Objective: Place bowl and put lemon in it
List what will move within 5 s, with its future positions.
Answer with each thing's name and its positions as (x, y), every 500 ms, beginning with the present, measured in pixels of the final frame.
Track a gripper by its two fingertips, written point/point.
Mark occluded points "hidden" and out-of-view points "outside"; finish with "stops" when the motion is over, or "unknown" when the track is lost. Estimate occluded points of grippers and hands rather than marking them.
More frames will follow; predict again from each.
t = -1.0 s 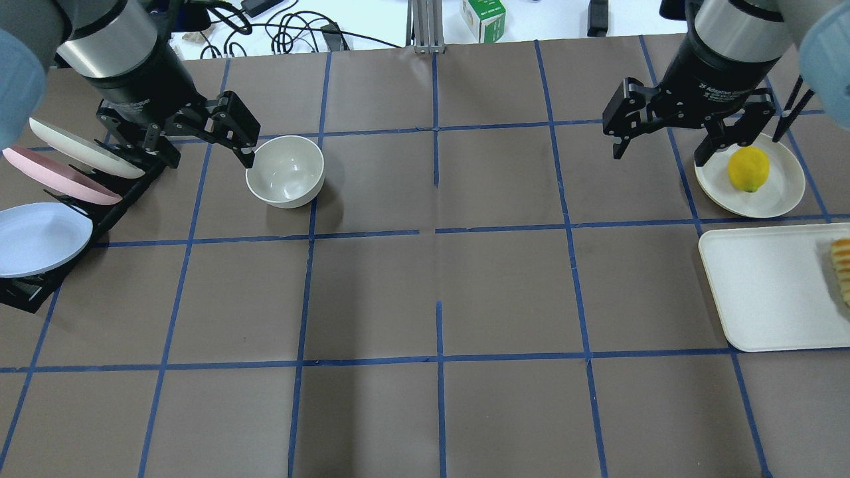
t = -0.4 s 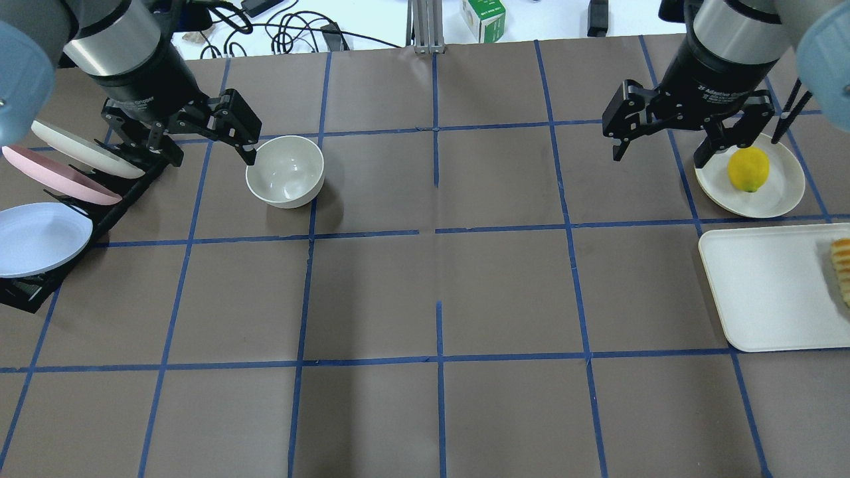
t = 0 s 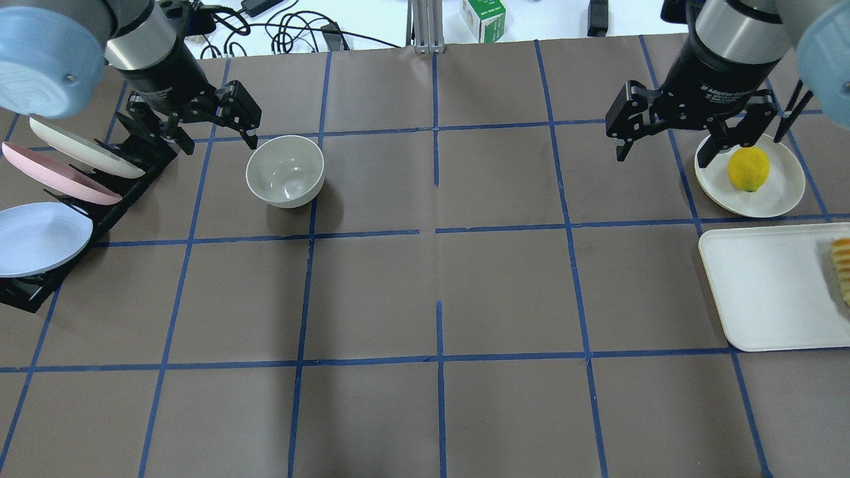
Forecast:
white bowl: (286, 171) (286, 171) (286, 171) (286, 171) (289, 169) (334, 163) (397, 167) (431, 202) (431, 209) stops
yellow lemon: (748, 169) (748, 169) (748, 169) (748, 169) (748, 169) (748, 169) (748, 169) (748, 169) (751, 170) (755, 165) (673, 160)
robot's left gripper: (197, 149)/(254, 144) (227, 155)/(273, 152) (233, 166)/(274, 164) (243, 176)/(271, 174) (257, 176)/(258, 176) (272, 165)/(272, 165) (369, 180)/(369, 180) (395, 214)/(395, 214) (392, 219)/(396, 218) (334, 194)/(380, 185) (182, 154)/(244, 151)
robot's right gripper: (622, 156)/(696, 162) (631, 157)/(702, 159) (686, 147)/(749, 147) (686, 137)/(741, 136) (718, 150)/(768, 146) (724, 164)/(771, 159) (728, 168)/(775, 162) (724, 170)/(770, 163) (728, 171)/(762, 166) (735, 164)/(770, 163) (658, 152)/(696, 155)

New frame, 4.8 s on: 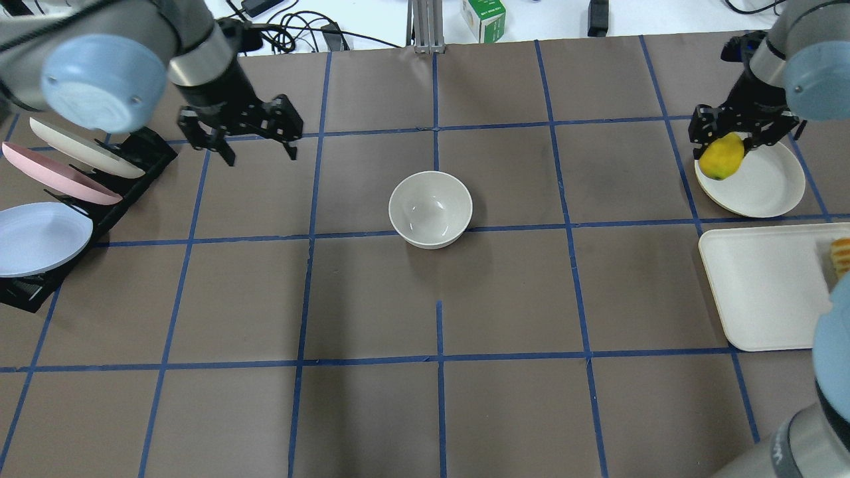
yellow lemon: (722, 155) (591, 168) (492, 183) (453, 200) (430, 211) (430, 215) stops
robot's left gripper: (237, 163)/(293, 156) (163, 155)/(230, 153) (158, 142)/(229, 140) (169, 145)/(238, 142) (172, 147)/(241, 145) (174, 148)/(243, 146) (176, 149)/(245, 146) (176, 150)/(245, 148) (170, 153)/(240, 151) (163, 156)/(235, 155) (163, 155)/(234, 154)
robot's right gripper: (699, 156)/(737, 158) (570, 159)/(608, 165) (463, 180)/(498, 188) (422, 199)/(455, 204) (417, 209)/(450, 214) (418, 215)/(449, 220) (410, 210)/(456, 216) (428, 192)/(477, 198) (513, 168)/(572, 172) (581, 167)/(652, 172) (590, 167)/(664, 172)

